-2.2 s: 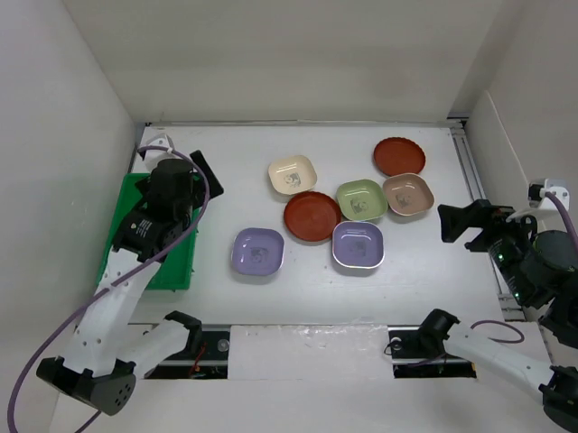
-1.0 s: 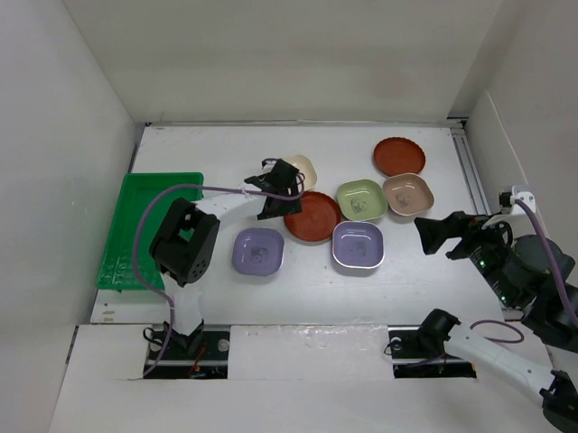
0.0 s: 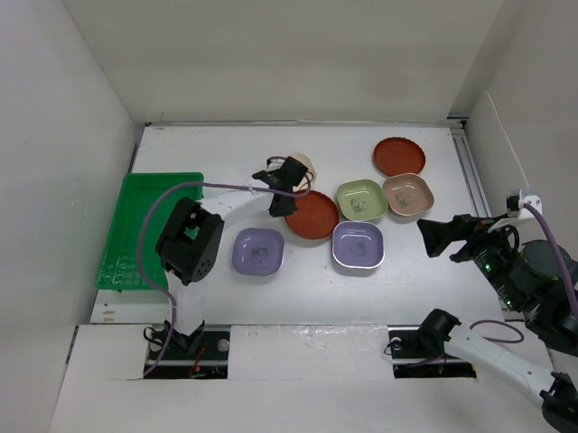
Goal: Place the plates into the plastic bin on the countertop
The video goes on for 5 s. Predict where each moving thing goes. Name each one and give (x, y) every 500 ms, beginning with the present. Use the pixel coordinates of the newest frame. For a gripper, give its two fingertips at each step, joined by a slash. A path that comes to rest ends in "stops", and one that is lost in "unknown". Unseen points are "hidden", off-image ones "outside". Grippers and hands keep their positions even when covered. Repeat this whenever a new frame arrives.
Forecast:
round red plate: (312, 215) (306, 172) (203, 179) (168, 202) (168, 208) stops
round red plate: (399, 157) (399, 157) (399, 157) (399, 157) (399, 157) (399, 157) (399, 157) (399, 157) (396, 155) (379, 141) (338, 134)
robot's left gripper: (284, 213)/(284, 213) (281, 175)/(281, 175) (158, 188)/(158, 188) (150, 217)/(151, 215) (149, 191)/(167, 162) (297, 146)/(327, 135) (267, 166)/(300, 156) (242, 182)/(275, 172) (236, 182)/(269, 171) (245, 181)/(277, 172) (267, 127)/(300, 117)
robot's right gripper: (420, 215)/(454, 213) (417, 215)/(451, 212) (406, 212)/(439, 206) (390, 212)/(422, 202) (370, 202)/(403, 196) (421, 159)/(453, 172) (430, 151)/(452, 163) (417, 147)/(435, 155) (423, 166)/(425, 166) (409, 159)/(409, 159) (362, 126)/(362, 126)

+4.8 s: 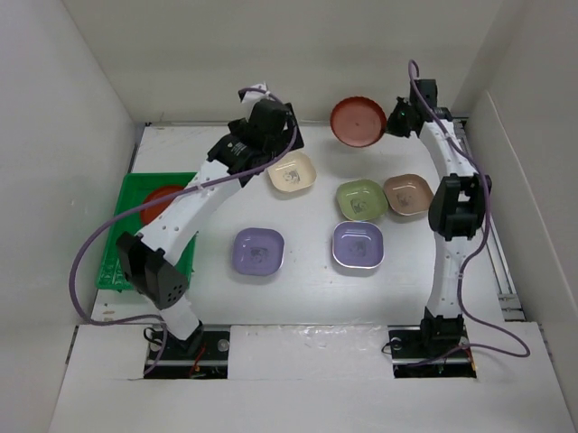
round red plate: (358, 122) (313, 150) (309, 152) (307, 152) (303, 149) (258, 157) (178, 183) (171, 202) (168, 208) stops
robot's left gripper: (259, 146)/(292, 136) (266, 143)/(293, 137) (268, 154)/(280, 152) (271, 154)/(272, 154) (269, 150)/(269, 150) (243, 146)/(243, 146) (157, 201)/(157, 201) (142, 210)/(143, 208) (164, 194)/(186, 169) (221, 248)/(250, 236) (229, 265)/(243, 259)
robot's right gripper: (384, 129)/(384, 129) (340, 148)/(340, 148) (339, 145)/(339, 145) (336, 145)/(336, 145) (333, 143)/(334, 143) (326, 145)/(346, 146) (321, 186)/(344, 181) (312, 203)/(333, 196) (309, 208)/(332, 197) (341, 208)/(367, 193) (342, 211)/(368, 196)

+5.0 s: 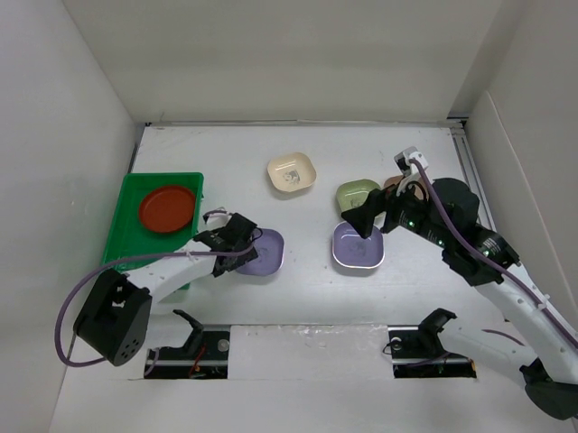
square purple plate: (257, 252) (250, 195) (195, 184) (166, 194) (166, 206) (164, 205) (164, 205) (164, 205) (166, 206) (166, 207) hidden
square purple plate: (358, 244) (358, 244) (358, 244) (358, 244) (358, 244) (358, 244) (356, 244) (327, 252) (198, 189) (170, 195) (166, 204)
robot's left gripper: (225, 265)/(246, 256) (240, 223)/(240, 223) (163, 199)/(163, 199) (149, 207)/(149, 206) (153, 200)/(172, 173) (314, 206)/(344, 203) (315, 237)/(336, 236) (306, 244)/(306, 244) (169, 192)/(169, 192) (144, 208)/(144, 208) (138, 187)/(158, 160)
robot's right gripper: (342, 211)/(368, 196) (342, 211)/(368, 196) (338, 212)/(363, 197) (336, 216)/(359, 200) (340, 213)/(364, 197) (401, 190)/(434, 186) (408, 193)/(442, 191) (404, 195)/(438, 192) (371, 198)/(401, 191) (357, 205)/(385, 194) (357, 207)/(384, 195)

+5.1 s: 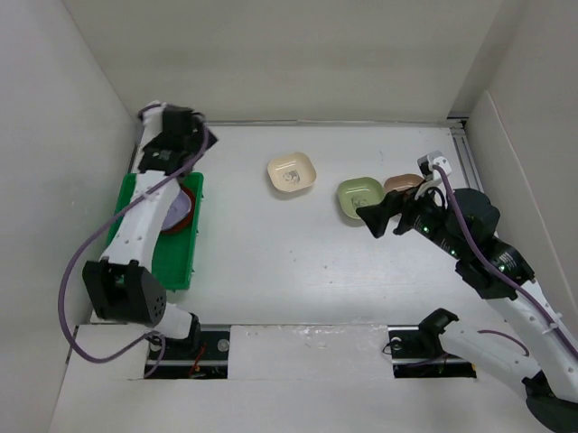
square cream plate: (292, 173) (292, 173) (278, 165) (235, 169) (174, 196) (164, 205) stops
square green plate: (362, 198) (362, 198) (362, 198) (362, 198) (362, 198) (362, 198) (362, 198) (358, 197) (291, 185) (181, 161) (170, 195)
robot's left gripper: (180, 161)/(204, 139) (256, 182)/(281, 171) (270, 177)/(270, 177) (165, 160)/(165, 160) (142, 209)/(142, 209) (153, 189)/(179, 168) (318, 183)/(347, 177) (331, 199)/(337, 198) (261, 183)/(261, 183) (152, 189)/(152, 189) (146, 207)/(146, 207)
robot's right gripper: (357, 206)/(385, 194) (357, 203)/(386, 193) (359, 203)/(387, 193) (357, 207)/(385, 195) (351, 210)/(376, 196) (354, 210)/(380, 195) (408, 191)/(440, 192) (417, 199)/(449, 200) (414, 201)/(447, 201) (380, 201)/(409, 193) (367, 206)/(393, 194)

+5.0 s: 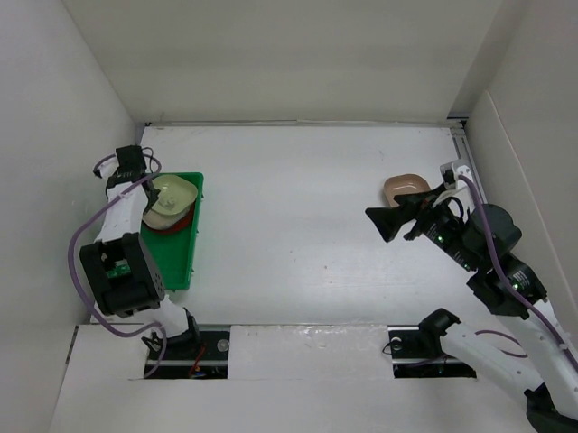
square green plate: (171, 195) (163, 203) stops
square brown plate: (408, 195) (408, 195) hidden (408, 195) (387, 194) (333, 195) (314, 198) (267, 177) (173, 173) (163, 191) (163, 204)
robot's left gripper: (146, 207)/(146, 207) (127, 217)/(143, 191) (179, 189)/(204, 169) (251, 210)/(281, 203) (253, 208)/(283, 201) (267, 187)/(298, 183) (282, 200)/(294, 199) (252, 186)/(252, 186) (158, 188)/(158, 188) (145, 205)/(145, 205) (128, 206)/(149, 180)
robot's right gripper: (367, 206)/(393, 194) (363, 206)/(390, 194) (376, 185)/(403, 196) (416, 191)/(436, 211) (417, 198)/(417, 198) (352, 188)/(352, 188) (336, 187)/(336, 187) (325, 183)/(349, 181) (320, 203)/(343, 198) (315, 206)/(337, 200) (315, 204)/(340, 195)

